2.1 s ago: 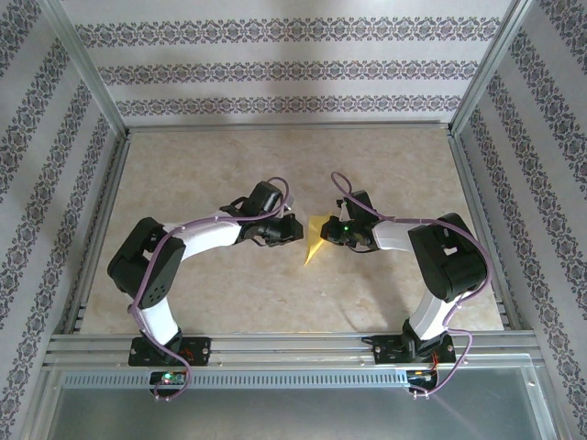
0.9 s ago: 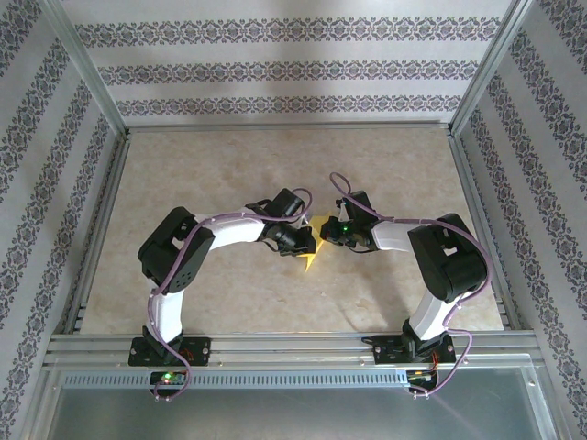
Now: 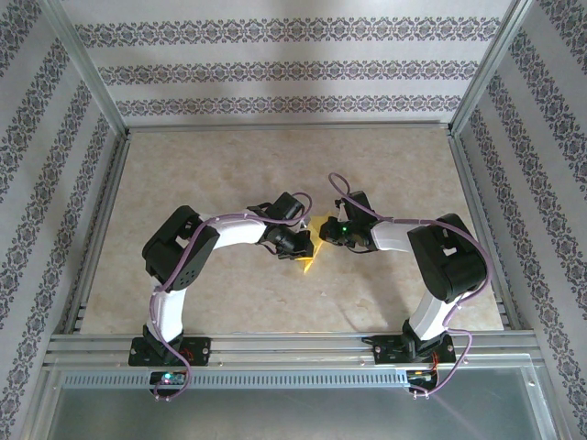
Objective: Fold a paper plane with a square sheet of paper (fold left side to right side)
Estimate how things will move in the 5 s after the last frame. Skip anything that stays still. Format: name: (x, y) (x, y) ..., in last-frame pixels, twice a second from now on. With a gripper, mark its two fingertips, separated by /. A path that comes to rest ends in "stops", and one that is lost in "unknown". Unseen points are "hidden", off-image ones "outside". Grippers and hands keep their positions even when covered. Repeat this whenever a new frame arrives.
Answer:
robot's right gripper: (321, 235)/(322, 235) (323, 235)/(323, 235) (324, 243)/(325, 243) (317, 245)/(318, 245) (315, 243)/(315, 243) (314, 240)/(314, 240) (314, 236)/(315, 236) (318, 228)/(318, 229) (321, 222)/(321, 222) (327, 212)/(327, 212) (333, 204)/(334, 204)

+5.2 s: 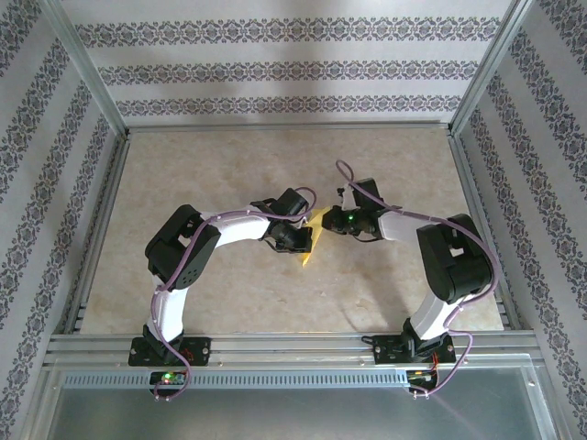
robot's right gripper: (322, 223)/(323, 223) (312, 230)/(312, 230) (322, 215)/(322, 215) (323, 214)/(324, 214) (330, 207)/(330, 207) (315, 227)/(315, 227) (316, 223)/(316, 223) (328, 207)/(328, 207) (335, 200)/(335, 200) (314, 227)/(314, 227) (309, 234)/(309, 234)

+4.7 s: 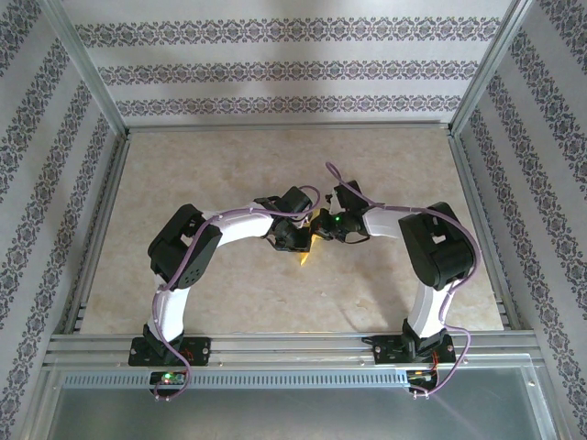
robot's left gripper: (306, 251)/(306, 251) (301, 254)/(302, 254) (308, 258)/(308, 258) (307, 260)/(307, 260) (308, 261)/(308, 261) (307, 262)/(307, 262) (307, 263)/(307, 263) (305, 266)/(305, 266) (301, 275)/(301, 275) (304, 252)/(304, 252) (306, 254)/(306, 254)

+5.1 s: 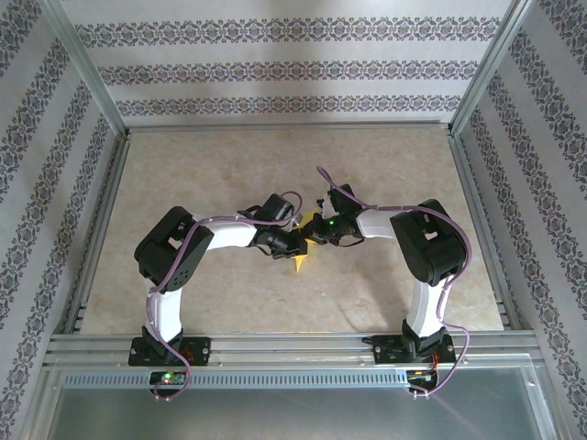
yellow folded paper: (307, 234) (304, 236) (303, 235) (305, 238) (306, 237) (308, 232) (310, 226) (316, 221) (323, 222) (293, 234) (295, 236)
robot's left gripper: (306, 254)/(306, 254) (302, 261)/(303, 261) (292, 277)/(293, 277) (253, 233)/(258, 232) (228, 235)/(247, 231) (225, 238)/(244, 233) (223, 240)/(243, 236) (223, 237)/(242, 230) (239, 228)/(253, 219) (250, 231)/(261, 222) (249, 230)/(260, 221)
robot's right gripper: (303, 237)/(303, 238) (301, 240)/(302, 240) (301, 233)/(306, 235) (302, 222)/(321, 226) (297, 224)/(315, 226) (301, 228)/(313, 229) (315, 227)/(315, 227) (325, 212)/(326, 212) (329, 216)/(329, 216) (299, 226)/(299, 226) (298, 231)/(298, 232)

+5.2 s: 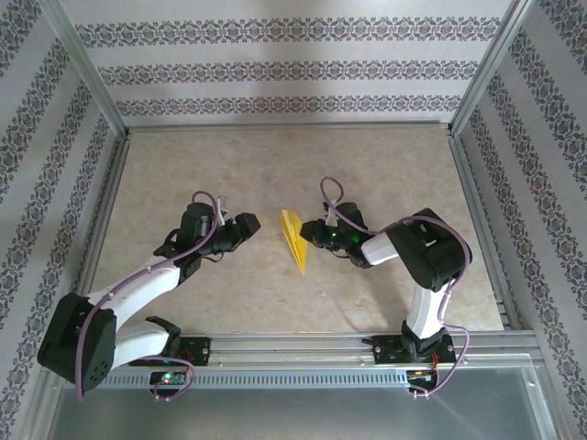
robot's left gripper: (250, 232)/(261, 223) (258, 239)/(268, 231) (274, 235)/(284, 228) (282, 236)/(289, 230) (282, 238)/(288, 233) (286, 235)/(291, 231) (286, 236)/(291, 232) (286, 236)/(291, 232) (286, 236)/(291, 232) (285, 234)/(292, 230) (261, 218)/(268, 213)
robot's right gripper: (299, 231)/(300, 231) (305, 233)/(308, 234) (307, 233)/(310, 235) (307, 234)/(311, 236) (314, 228)/(321, 230) (295, 242)/(305, 241) (295, 246)/(306, 244) (294, 248)/(304, 246) (297, 249)/(304, 247) (295, 253)/(301, 251) (299, 253)/(302, 252)

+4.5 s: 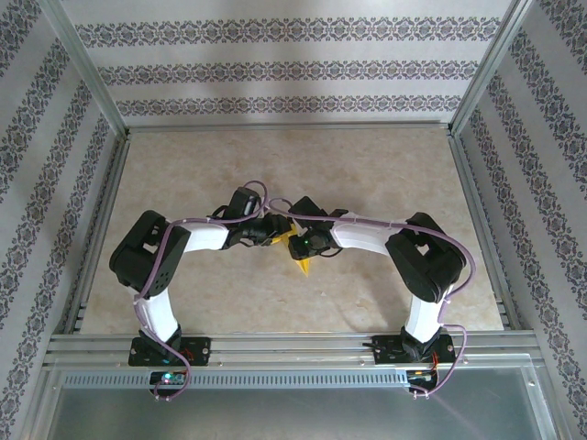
yellow folded paper: (297, 241) (295, 242) (298, 242) (300, 242) (302, 246) (304, 251) (302, 246) (303, 199) (303, 190) stops
robot's left gripper: (285, 234)/(292, 230) (261, 218)/(268, 213) (244, 220)/(252, 215) (243, 222)/(252, 217) (243, 223)/(252, 218) (243, 223)/(252, 218) (243, 223)/(252, 219) (242, 224)/(250, 219) (236, 237)/(245, 232) stops
robot's right gripper: (295, 253)/(301, 251) (299, 253)/(302, 252) (301, 253)/(307, 252) (303, 251)/(307, 250) (305, 255)/(309, 253) (305, 262)/(311, 260) (304, 255)/(307, 254) (304, 211)/(306, 211) (302, 184)/(304, 184) (302, 192)/(305, 192) (303, 197)/(307, 197)

